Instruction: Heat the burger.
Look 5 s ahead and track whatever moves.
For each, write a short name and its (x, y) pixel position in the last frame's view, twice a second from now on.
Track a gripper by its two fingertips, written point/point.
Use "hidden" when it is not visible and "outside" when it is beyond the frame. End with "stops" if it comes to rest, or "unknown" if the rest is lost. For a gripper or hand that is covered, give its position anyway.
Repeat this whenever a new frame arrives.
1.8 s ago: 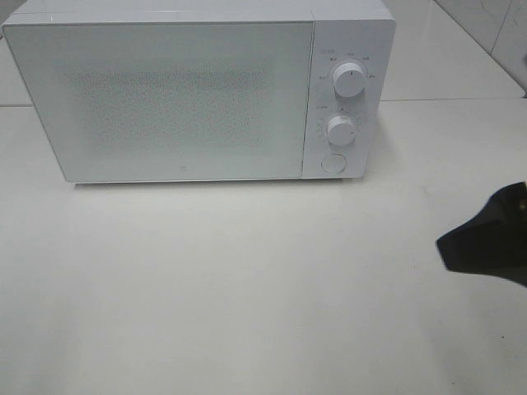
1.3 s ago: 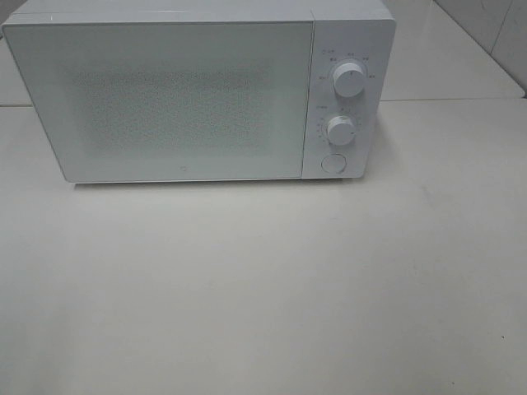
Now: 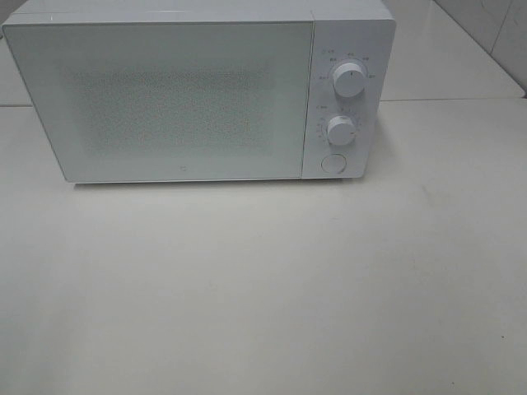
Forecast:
black robot gripper: outside outside outside (506, 74)/(515, 67) (454, 85)/(461, 78) (433, 125)/(441, 119) (385, 162)/(391, 158) (352, 174)/(359, 171) (360, 164)/(366, 163) (358, 170)/(360, 176) (358, 177)/(359, 183)

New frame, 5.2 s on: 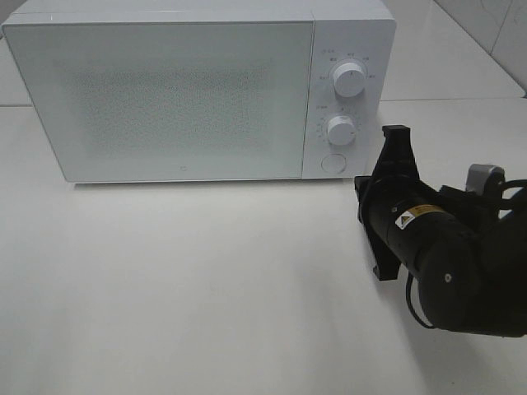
white microwave door: (170, 102) (170, 102) (170, 102) (170, 102) (170, 102) (170, 103) (167, 113) (164, 123) (126, 153) (79, 183) (53, 194)
black robot gripper: (358, 179)/(359, 186) (344, 170)/(344, 176) (336, 164)/(336, 170) (333, 161)/(334, 167) (331, 161)/(332, 168) (328, 159)/(329, 165) (328, 159)/(329, 165) (327, 159)/(328, 165) (327, 159)/(328, 165) (327, 157)/(328, 164) (329, 151)/(330, 157)

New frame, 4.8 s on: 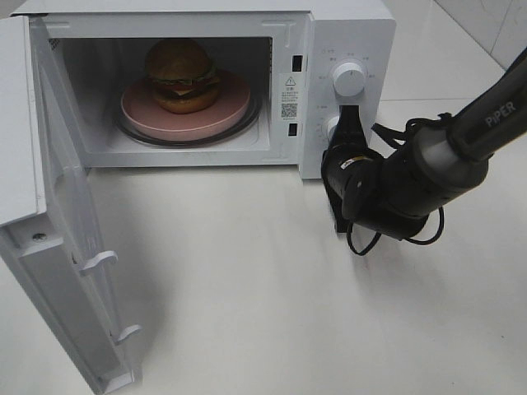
black robot gripper: (329, 154)/(329, 160) (331, 144)/(333, 151) (307, 164)/(312, 168) (291, 196)/(300, 196) (315, 226)/(329, 219) (333, 196)/(336, 176) (333, 177)/(330, 158) (303, 167)/(296, 145) (268, 171)/(261, 140) (241, 163)/(235, 131) (217, 153)/(213, 123)

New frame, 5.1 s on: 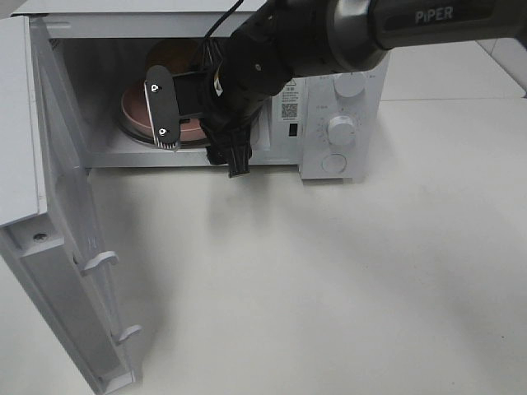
pink plate: (186, 105) (186, 105) (186, 105) (187, 107) (191, 110) (197, 112) (196, 116) (194, 124) (199, 138) (215, 154) (255, 168)
burger: (182, 76) (182, 76) (182, 76) (185, 77) (191, 79) (195, 79) (193, 79) (191, 86) (193, 98) (206, 110) (244, 123)
black robot gripper: (212, 151)/(208, 122) (210, 150)/(206, 122) (207, 148)/(204, 122) (208, 141)/(206, 129) (207, 142)/(206, 134) (210, 144)/(210, 136) (216, 150)/(215, 142) (225, 161)/(224, 152) (239, 177)/(238, 168) (265, 194)/(263, 184) (317, 207)/(315, 196)

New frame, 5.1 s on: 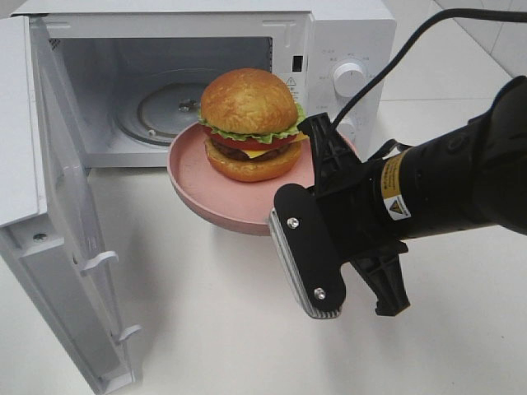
pink plate: (263, 171) (332, 168) (401, 165) (469, 162) (505, 164) (525, 165) hidden hidden hidden (525, 285) (525, 285)
burger: (251, 125) (327, 122) (402, 120) (478, 117) (508, 124) (525, 128) hidden hidden hidden hidden hidden
black robot gripper: (328, 209)/(325, 198) (394, 205)/(393, 194) (461, 201)/(460, 190) (525, 197)/(525, 186) outside outside outside outside (525, 276)/(525, 264) (525, 279)/(522, 264) (524, 283)/(520, 258)

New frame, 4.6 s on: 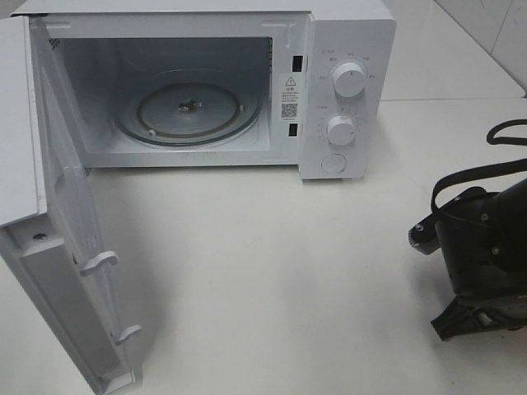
black robot gripper: (525, 280)/(520, 263) (524, 283)/(520, 257) (523, 287)/(520, 251) (525, 278)/(523, 245) (525, 270)/(525, 239) outside outside outside outside outside outside

